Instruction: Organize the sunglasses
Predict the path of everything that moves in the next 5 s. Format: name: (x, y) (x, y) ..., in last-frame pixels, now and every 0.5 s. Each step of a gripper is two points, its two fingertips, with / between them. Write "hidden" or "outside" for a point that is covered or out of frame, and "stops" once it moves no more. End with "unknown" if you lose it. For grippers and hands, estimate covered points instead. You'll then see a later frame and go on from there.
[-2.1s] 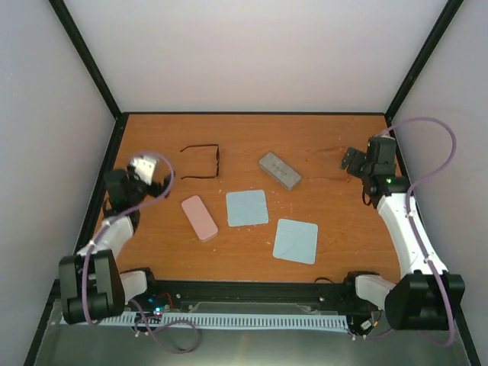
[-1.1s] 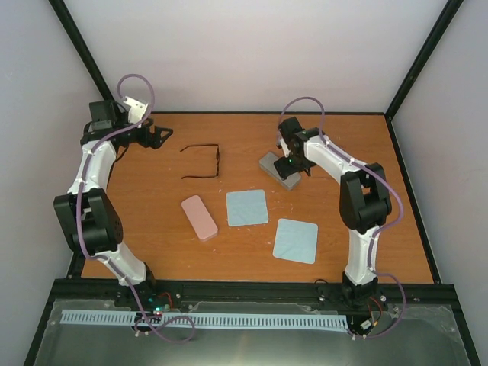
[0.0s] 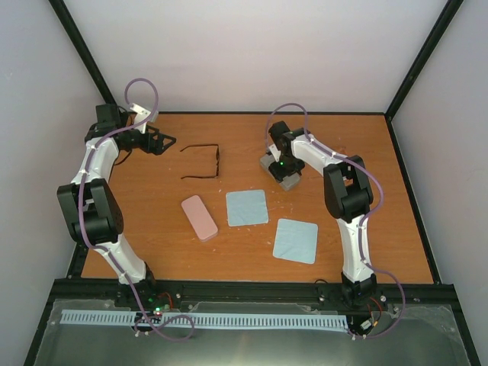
grey glasses case with green lining: (280, 172) (269, 169) (244, 150) (240, 153) (242, 155) (245, 156) (256, 154) (269, 151) (263, 157) (266, 159) (271, 160)
robot's left gripper: (158, 132)/(174, 140) (180, 132)/(193, 142) (211, 138)/(219, 147) (228, 140)/(235, 151) (229, 147)/(236, 157) (227, 148)/(236, 159) (225, 149)/(236, 160) (213, 136)/(227, 151) (209, 140)/(223, 153) (209, 141)/(224, 155) (210, 144)/(224, 157)
robot's right gripper: (278, 180)/(291, 172) (267, 178)/(282, 172) (244, 161)/(254, 159) (239, 161)/(248, 158) (242, 166)/(252, 163) (246, 165)/(257, 163) (251, 167)/(263, 164) (268, 154)/(281, 158) (261, 158)/(272, 164) (261, 160)/(273, 167) (265, 164)/(284, 170)

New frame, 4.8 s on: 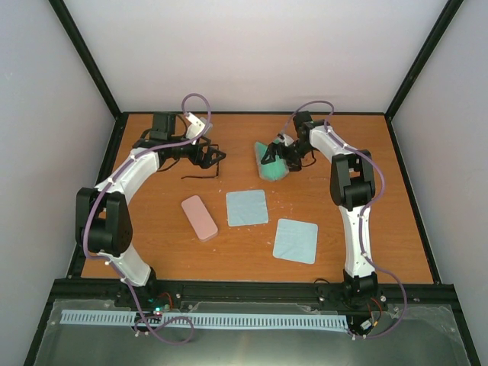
grey glasses case with green lining: (271, 159) (269, 161) (266, 162) (263, 163) (263, 161) (263, 158) (261, 156) (260, 156) (262, 154) stops
robot's left gripper: (210, 142)/(224, 155) (211, 145)/(224, 158) (211, 148)/(224, 161) (211, 149)/(224, 161) (211, 149)/(224, 161) (210, 151)/(222, 163) (211, 149)/(223, 162) (211, 148)/(223, 160) (211, 148)/(223, 160) (215, 156)/(226, 168) (214, 158)/(226, 170)
robot's right gripper: (262, 163)/(280, 171) (273, 161)/(284, 163) (275, 163)/(280, 163) (271, 162)/(275, 161) (277, 150)/(280, 148) (276, 153)/(278, 150) (272, 150)/(273, 147) (271, 152)/(272, 145) (272, 146)/(275, 135) (278, 122)/(279, 120) (256, 148)/(256, 147)

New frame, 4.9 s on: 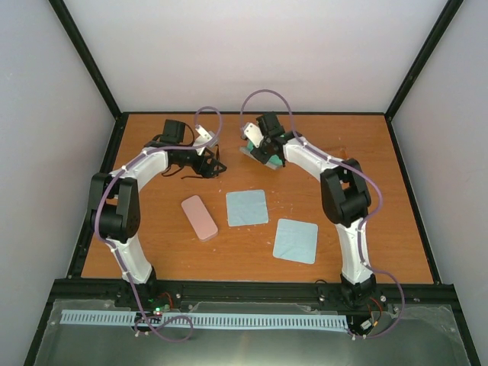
grey glasses case with green lining: (263, 154) (263, 154) (259, 164) (265, 169) stops
robot's left gripper: (214, 156)/(226, 169) (213, 160)/(225, 172) (213, 159)/(225, 171) (213, 159)/(226, 171) (217, 159)/(229, 173) (218, 163)/(230, 178) (218, 175)/(230, 191) (217, 176)/(229, 191) (217, 176)/(229, 191) (216, 177)/(228, 191) (219, 189)/(230, 201)
robot's right gripper: (258, 148)/(258, 148) (251, 145)/(251, 145) (252, 167)/(252, 167) (266, 177)/(266, 176) (267, 169)/(270, 166) (272, 139)/(280, 137) (269, 196)/(282, 192) (261, 199)/(273, 194) (258, 195)/(268, 191) (260, 195)/(260, 195) (264, 195)/(264, 194)

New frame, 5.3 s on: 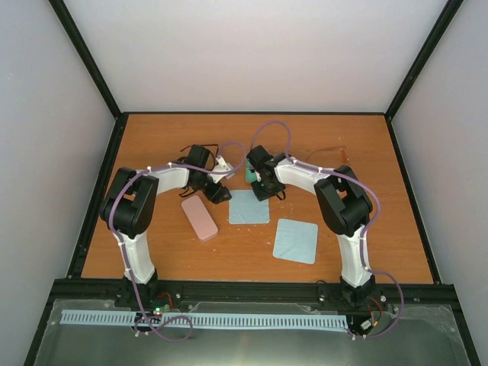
robot's left gripper: (221, 187)/(231, 198) (231, 188)/(237, 197) (233, 192)/(233, 192) (232, 191)/(232, 191) (235, 185)/(235, 185) (235, 190)/(235, 191) (235, 189)/(238, 193) (236, 189)/(239, 193) (240, 191)/(240, 191) (240, 185)/(240, 185) (236, 193)/(236, 193)

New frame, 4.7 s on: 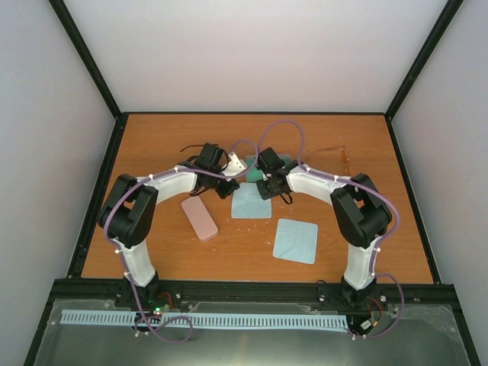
light blue cleaning cloth: (252, 201) (252, 204) (252, 207) (252, 209) stops
robot's left gripper: (239, 187)/(239, 187) (237, 192)/(237, 192) (240, 200)/(240, 200) (239, 205)/(239, 205) (237, 212)/(238, 213) (239, 216)/(240, 219) (233, 215)/(235, 225) (235, 198)/(242, 216) (227, 186)/(236, 200) (227, 189)/(236, 202) (226, 194)/(235, 206)
robot's right gripper: (268, 189)/(268, 189) (269, 194)/(270, 194) (268, 201)/(269, 201) (265, 209)/(271, 206) (267, 203)/(274, 200) (265, 199)/(273, 196) (261, 195)/(275, 191) (264, 201)/(278, 197) (265, 205)/(274, 202) (266, 205)/(266, 205) (266, 205)/(266, 205)

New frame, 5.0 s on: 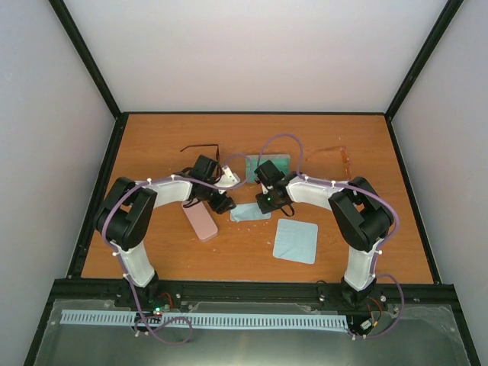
light blue cleaning cloth: (250, 212) (250, 212) (252, 212) (255, 205) (260, 193) (265, 182) (265, 176) stops
robot's left gripper: (226, 195)/(235, 207) (230, 202)/(233, 206) (236, 210)/(236, 210) (242, 195)/(242, 195) (246, 188)/(246, 188) (252, 177)/(252, 177) (252, 170)/(252, 170) stops
robot's right gripper: (266, 205)/(266, 205) (266, 205)/(266, 205) (266, 205)/(267, 205) (272, 201)/(273, 201) (277, 187)/(277, 187) (281, 176)/(281, 176) (283, 170)/(283, 170) stops

